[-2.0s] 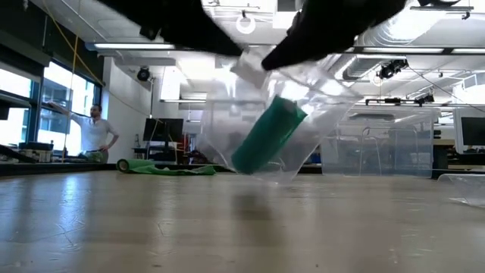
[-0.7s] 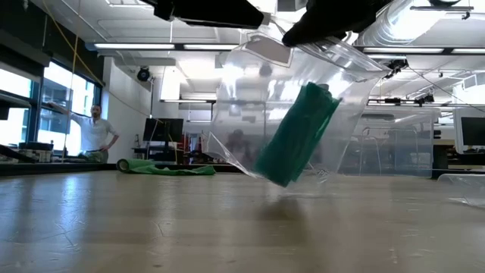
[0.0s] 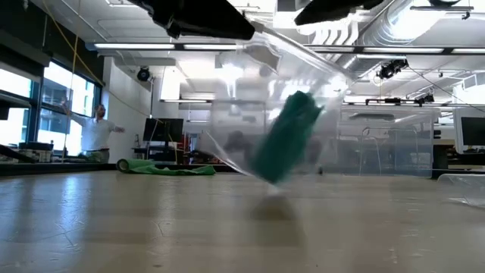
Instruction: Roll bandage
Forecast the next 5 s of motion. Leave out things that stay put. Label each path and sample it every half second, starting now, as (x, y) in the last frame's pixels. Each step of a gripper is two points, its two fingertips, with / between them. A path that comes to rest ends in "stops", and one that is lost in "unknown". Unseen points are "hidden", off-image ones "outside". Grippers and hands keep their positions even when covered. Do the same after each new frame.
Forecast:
clear zip bag with green roll: (276, 108) (281, 104) (286, 98) (283, 97) (277, 101) (279, 103) (280, 104) (285, 99) (286, 100) (280, 103) (274, 103)
robot's left gripper: (253, 33)/(253, 33) (248, 20)/(248, 20) (247, 17)/(247, 17) (244, 21)/(244, 21) (250, 25)/(250, 25) (251, 23)/(251, 23) (250, 23)/(250, 23) (243, 25)/(243, 25) (241, 22)/(241, 22) (232, 24)/(232, 24) (229, 27)/(229, 27)
robot's right gripper: (309, 10)/(296, 20) (291, 38)/(283, 36) (297, 23)/(297, 23) (285, 36)/(281, 40) outside/(255, 2) (247, 14)/(243, 20) (248, 17)/(246, 18) (261, 25)/(260, 26) (295, 35)/(294, 37) (326, 58)/(324, 60) (335, 59)/(333, 60)

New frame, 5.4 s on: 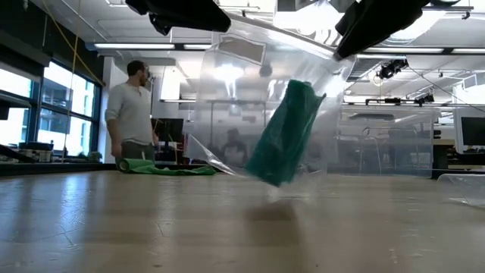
clear zip bag with green roll: (269, 103) (208, 113) (74, 130) (49, 168) (38, 169) stops
clear plastic bin: (376, 143) (376, 143) (376, 143) (376, 143) (376, 143) (376, 143) (375, 142) (363, 140) (332, 135) (332, 134) (336, 131)
clear plastic bin lid: (375, 114) (375, 114) (375, 114) (375, 114) (375, 114) (375, 114) (374, 114) (363, 111) (332, 102) (332, 101) (336, 97)
robot's left gripper: (229, 27)/(229, 27) (191, 35)/(191, 35) (98, 87)/(98, 87) (43, 169)/(39, 171) (79, 85)/(69, 80) (174, 102)/(172, 96) (209, 98)/(211, 94) (210, 93)/(212, 88) (218, 92)/(224, 88) (239, 96)/(244, 93) (258, 61)/(261, 57)
robot's right gripper: (339, 55)/(336, 58) outside/(349, 17) outside outside outside (392, 20)/(375, 33) (356, 85)/(361, 85) (334, 114)/(337, 116) (329, 79)/(329, 82) (336, 105)/(333, 106) (335, 80)/(334, 88)

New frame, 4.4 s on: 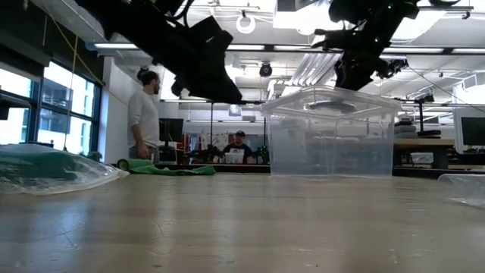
clear plastic bin: (331, 135) (335, 132) (344, 129) (360, 127) (361, 129) (373, 125) (369, 121) (354, 120) (343, 121) stops
clear plastic bin lid: (331, 102) (335, 98) (344, 93) (359, 88) (360, 90) (371, 84) (366, 77) (351, 77) (341, 79) stops
robot's left gripper: (234, 98)/(239, 96) (247, 75)/(251, 72) (289, 81)/(292, 77) (264, 51)/(268, 48) (294, 74)/(297, 71) (278, 88)/(280, 88) (289, 55)/(291, 54) (306, 68)/(307, 67) (310, 68)/(312, 67) (307, 74)/(309, 73) (308, 61)/(309, 61)
robot's right gripper: (337, 106)/(333, 105) (334, 78)/(334, 86) (351, 93)/(347, 102) (359, 81)/(358, 93) (348, 91)/(347, 102) (361, 76)/(359, 91) (347, 72)/(345, 87) (324, 63)/(321, 79) (314, 71)/(313, 86) (314, 75)/(311, 93) (317, 58)/(313, 86)

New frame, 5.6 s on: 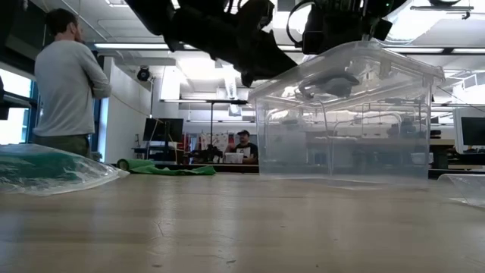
clear plastic bin: (345, 120) (347, 121) (336, 123) (325, 127) (319, 129) (318, 127) (309, 121) (303, 116) (309, 119) stops
clear plastic bin lid: (344, 77) (345, 78) (336, 79) (339, 39) (334, 19) (332, 48) (353, 72) (366, 101) (377, 150) (370, 173) (364, 175)
robot's left gripper: (300, 74)/(300, 74) (307, 83)/(307, 83) (304, 43)/(304, 43) outside (220, 2)/(220, 2) (291, 63)/(294, 60) (280, 92)/(282, 91) (264, 97)/(267, 96) (251, 98)/(253, 99) (250, 96)/(252, 97) (258, 93)/(263, 93)
robot's right gripper: (321, 56)/(319, 86) (317, 63)/(315, 93) (316, 86)/(316, 93) (314, 43)/(314, 48) outside (326, 50)/(327, 52) (339, 73)/(341, 74) (347, 112)/(348, 113) (349, 149)/(351, 151) (351, 158)/(363, 163) (329, 92)/(338, 102)

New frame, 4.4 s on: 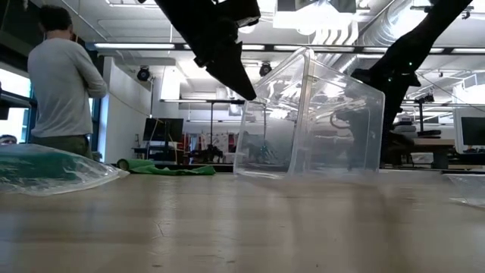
clear zip bag with green roll: (38, 169) (38, 169) (38, 169) (35, 169) (28, 168) stops
clear plastic bin: (309, 119) (309, 119) (313, 117) (222, 110) (103, 103) (95, 102) (137, 100) (203, 100) (267, 102) (267, 121) (306, 125)
robot's left gripper: (250, 96)/(252, 97) (254, 94)/(258, 94) (280, 68)/(288, 67) (290, 45)/(298, 42) outside (52, 39)/(52, 37) (84, 95)/(84, 95) (133, 93)/(133, 93) (212, 113)/(212, 113) (238, 109)/(238, 109) (238, 108)/(239, 108)
robot's right gripper: (356, 162)/(365, 166) (333, 110)/(345, 116) (330, 99)/(339, 107) (326, 114)/(336, 123) (331, 91)/(337, 99) (313, 33)/(315, 51) (318, 34)/(321, 51) (370, 55)/(360, 80) (339, 114)/(341, 119) (335, 130)/(340, 125) (344, 116)/(351, 111)

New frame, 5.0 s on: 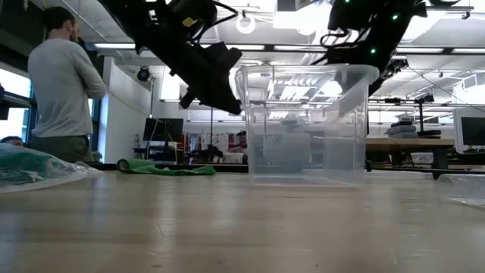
light green bandage: (161, 168) (161, 168) (161, 168) (161, 168) (161, 168) (165, 161) (178, 122) (200, 47) (227, 35) (249, 12) (267, 15)
robot's left gripper: (238, 108)/(239, 108) (204, 77)/(204, 77) (174, 92)/(176, 91) (125, 128)/(138, 129) (123, 161)/(135, 162) (128, 154)/(134, 156) (153, 92)/(156, 91) outside outside outside outside
robot's right gripper: (344, 116)/(351, 111) (369, 83)/(375, 82) (375, 41)/(375, 51) (370, 61)/(371, 66) (369, 61)/(371, 66) (369, 61)/(370, 66) (369, 16)/(366, 29) outside outside outside outside

